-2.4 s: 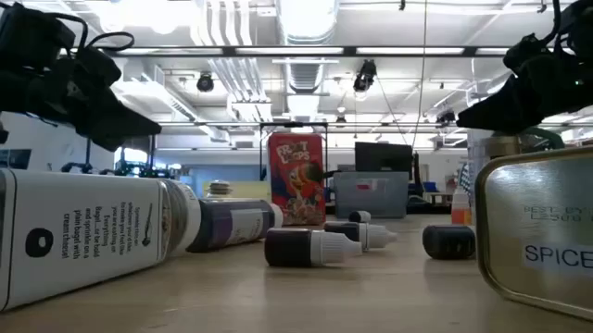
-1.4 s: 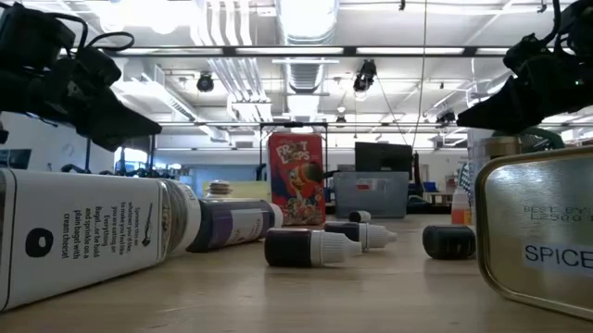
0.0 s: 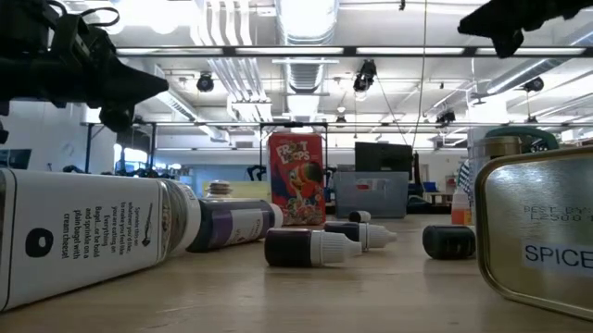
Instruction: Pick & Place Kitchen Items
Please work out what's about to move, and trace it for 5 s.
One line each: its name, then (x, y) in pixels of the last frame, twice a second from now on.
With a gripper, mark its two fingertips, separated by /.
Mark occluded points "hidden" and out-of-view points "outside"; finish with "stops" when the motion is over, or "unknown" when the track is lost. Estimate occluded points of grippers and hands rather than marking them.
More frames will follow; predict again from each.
robot's right gripper: (457, 30)/(456, 34) (459, 66)/(456, 72) (471, 88)/(457, 93) (474, 101)/(452, 106) (476, 97)/(454, 103) (497, 115)/(471, 122) (503, 131)/(477, 141) (508, 151)/(481, 160) (504, 163)/(480, 170) stops

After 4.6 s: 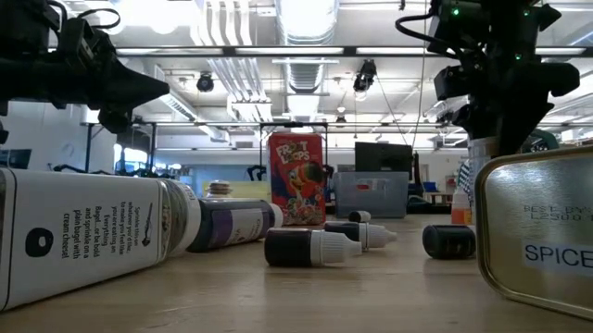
spice jar with gold lid: (495, 187) (495, 187) (495, 187) (477, 171) (426, 119) (380, 109) (365, 134) (353, 158) (354, 177) (352, 185) (350, 190)
robot's right gripper: (501, 163)/(481, 169) (500, 164)/(481, 169) (500, 164)/(481, 169) (487, 152)/(468, 158) (429, 98)/(417, 107) (375, 100)/(371, 103) (361, 128)/(360, 130) (350, 146)/(349, 148) (348, 162)/(348, 164) (347, 175)/(347, 177) (346, 178)/(346, 179)

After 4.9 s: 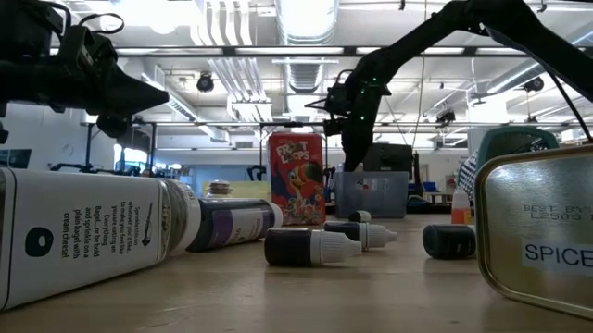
robot's right gripper: (346, 178)/(346, 179) (347, 178)/(347, 180) (346, 164)/(346, 166) (347, 129)/(348, 132) (360, 79)/(361, 84) (371, 47)/(368, 55) (380, 34)/(375, 45) (401, 14)/(391, 30) (427, 28)/(413, 44) (441, 80)/(428, 92) (460, 130)/(448, 139)

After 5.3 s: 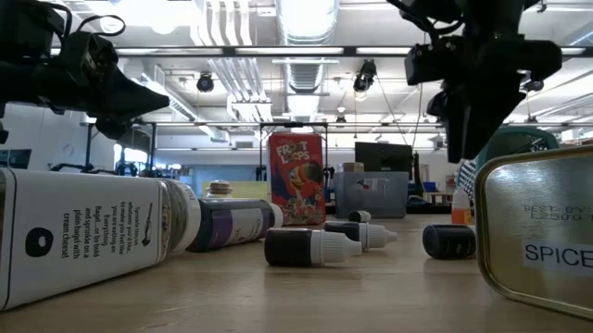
small orange dropper bottle: (461, 207) (461, 207) (461, 207) (461, 207) (460, 207) (458, 207) (457, 207) (457, 207) (452, 203) (405, 147) (344, 100)
robot's right gripper: (468, 159)/(455, 162) (458, 174)/(446, 177) (456, 188)/(445, 190) (455, 201)/(446, 201) (461, 207)/(451, 207) (456, 205)/(451, 206) (454, 205)/(451, 205) (454, 205)/(451, 205) (449, 199)/(446, 199) (402, 139)/(399, 140) (340, 89)/(340, 91)

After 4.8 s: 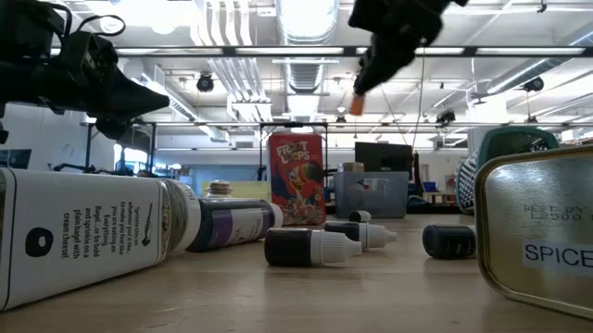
small orange dropper bottle: (359, 100) (330, 101) hidden hidden hidden hidden hidden hidden hidden hidden hidden
robot's right gripper: (357, 94)/(355, 96) (321, 102)/(321, 103) (304, 133)/(304, 134) (291, 164)/(291, 165) (288, 181)/(288, 181) (284, 183)/(286, 183) (291, 194)/(292, 194) (288, 194)/(290, 194) (292, 201)/(293, 201) (291, 201)/(294, 201) (291, 185)/(296, 185)

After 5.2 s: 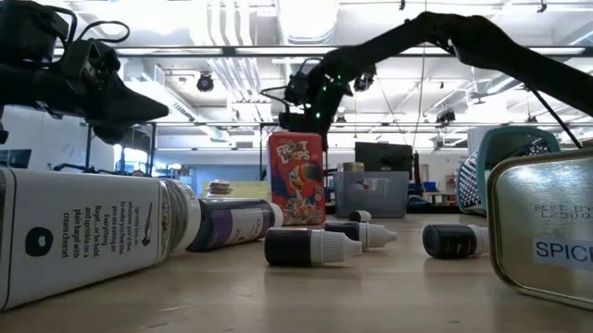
robot's left gripper: (167, 128)/(166, 126) (167, 128)/(166, 127) (167, 129)/(166, 127) (167, 129)/(166, 127) (167, 129)/(166, 127) (168, 125)/(168, 123) (173, 97)/(173, 94) (178, 76)/(177, 73) (211, 48)/(208, 35) (257, 55)/(257, 44) (285, 93)/(287, 82)
robot's right gripper: (293, 172)/(297, 173) (307, 137)/(308, 139) (320, 93)/(320, 93) (345, 34)/(345, 34) (392, 12)/(392, 12) (431, 30)/(431, 30) (449, 79)/(449, 79) (455, 101)/(455, 101) (472, 55)/(472, 55) stops

